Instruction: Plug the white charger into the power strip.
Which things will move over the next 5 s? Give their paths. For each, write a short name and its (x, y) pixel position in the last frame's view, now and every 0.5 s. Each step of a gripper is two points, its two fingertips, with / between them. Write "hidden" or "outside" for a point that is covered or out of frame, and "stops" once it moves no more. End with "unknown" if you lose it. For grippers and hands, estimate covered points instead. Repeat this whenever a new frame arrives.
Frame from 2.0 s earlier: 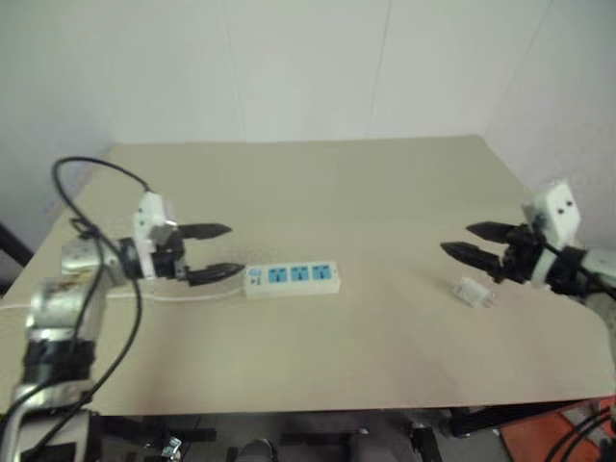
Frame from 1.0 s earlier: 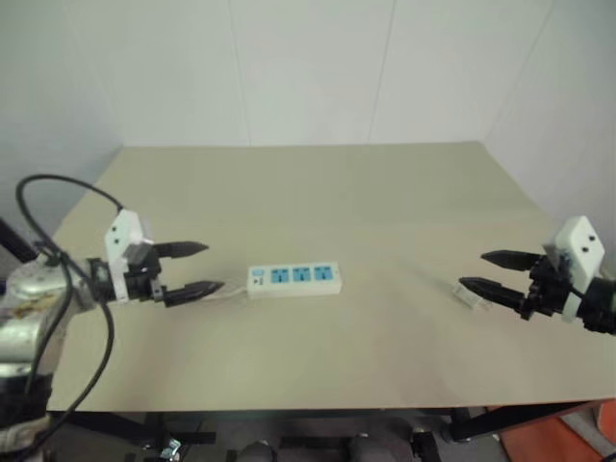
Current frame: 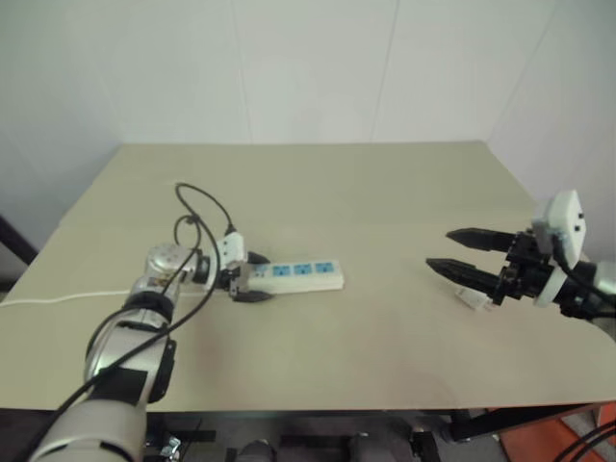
white power strip with blue sockets: (295, 277) (296, 279) (306, 280) (334, 294) (335, 295) (336, 297) (337, 298) (338, 300) (349, 304) (359, 308) (362, 309)
left gripper: (270, 262)/(275, 295) (268, 265)/(274, 299) (276, 269)/(286, 301) (308, 278)/(316, 318) (308, 279)/(315, 317) (309, 279)/(314, 317) (309, 280)/(315, 317) (309, 282)/(315, 316) (318, 285)/(325, 319) (327, 289)/(335, 324) (330, 291)/(338, 326)
right gripper: (446, 235)/(425, 261) (445, 233)/(425, 258) (444, 231)/(423, 256) (435, 230)/(415, 254) (437, 229)/(416, 253) (439, 228)/(417, 252) (442, 225)/(421, 247) (453, 214)/(430, 234) (459, 225)/(442, 241) (468, 250)/(460, 260) (465, 272)/(460, 282)

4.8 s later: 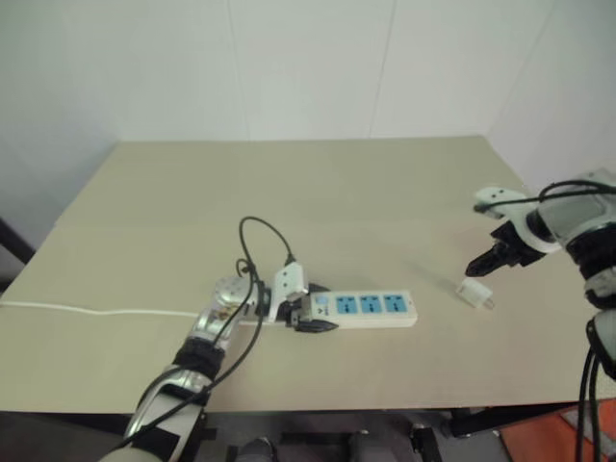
white power strip with blue sockets: (363, 309) (361, 309) (357, 310) (352, 310) (347, 310) (340, 310) (333, 310) (331, 312) stops
white charger: (475, 293) (475, 293) (473, 292) (463, 278) (417, 242) (369, 260) (321, 279) (303, 287) (304, 288) (305, 290) (305, 293)
left gripper: (331, 291)/(339, 326) (329, 292)/(338, 326) (325, 292)/(334, 328) (321, 293)/(330, 328) (316, 292)/(324, 328) (309, 292)/(318, 328) (302, 292)/(311, 327) (299, 294)/(308, 330) stops
right gripper: (470, 266)/(465, 274) (458, 282)/(452, 293) (456, 283)/(449, 295) (445, 270)/(438, 280) (404, 232)/(394, 240) (359, 249)/(350, 260) (315, 266)/(306, 280) (298, 273)/(289, 288) (300, 273)/(291, 289) (300, 276)/(292, 291) (299, 278)/(292, 294)

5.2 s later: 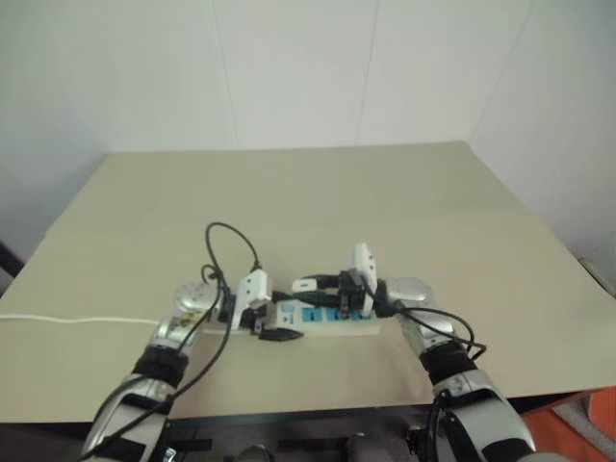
white charger: (305, 294) (302, 298) (304, 298) (307, 298) (309, 298) (308, 294) (307, 291) (310, 281) (312, 287) (308, 294) (308, 296)
right gripper: (299, 279)/(292, 295) (295, 284)/(289, 300) (297, 284)/(291, 301) (299, 284)/(294, 301) (302, 284)/(296, 301) (302, 280)/(294, 296) (303, 276)/(293, 292) (307, 266)/(295, 281) (307, 271)/(297, 287) (302, 279)/(295, 295) (302, 282)/(295, 297)

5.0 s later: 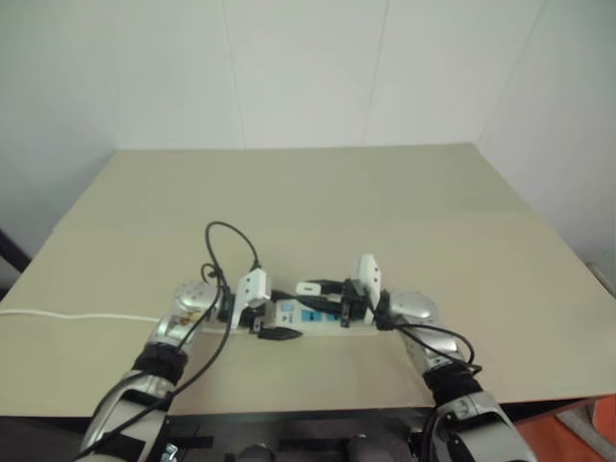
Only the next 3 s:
right gripper: (302, 282)/(295, 297) (301, 288)/(295, 305) (299, 290)/(293, 308) (299, 292)/(294, 310) (300, 293)/(294, 312) (304, 290)/(300, 316) (318, 288)/(315, 323)

